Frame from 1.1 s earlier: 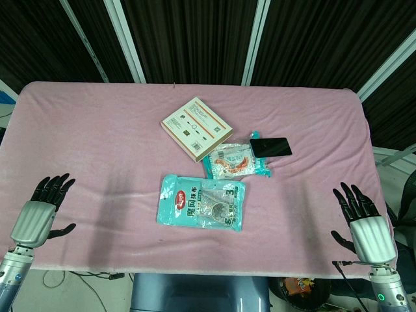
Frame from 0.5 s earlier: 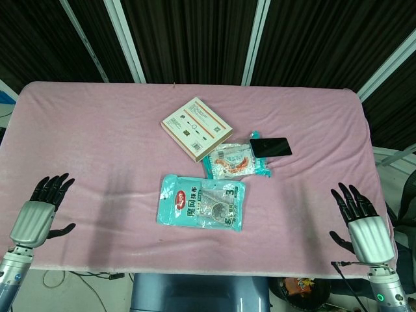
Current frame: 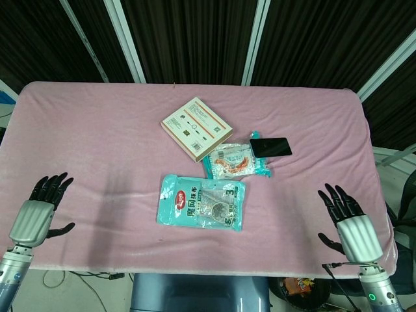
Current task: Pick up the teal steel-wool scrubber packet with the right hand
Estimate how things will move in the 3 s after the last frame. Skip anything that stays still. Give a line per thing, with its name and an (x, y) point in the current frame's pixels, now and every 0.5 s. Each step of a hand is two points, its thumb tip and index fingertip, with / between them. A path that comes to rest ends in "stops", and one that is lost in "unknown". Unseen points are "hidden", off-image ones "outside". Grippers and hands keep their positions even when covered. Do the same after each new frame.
teal steel-wool scrubber packet: (201, 203) (201, 203) (201, 203) (200, 202) (201, 208) (218, 206) (253, 220)
right robot hand: (318, 234)/(318, 191) (267, 233)/(259, 188) (226, 229)/(212, 188) (212, 223)/(198, 184) (207, 221)/(199, 196) (221, 217)/(219, 199) (253, 231)/(256, 211)

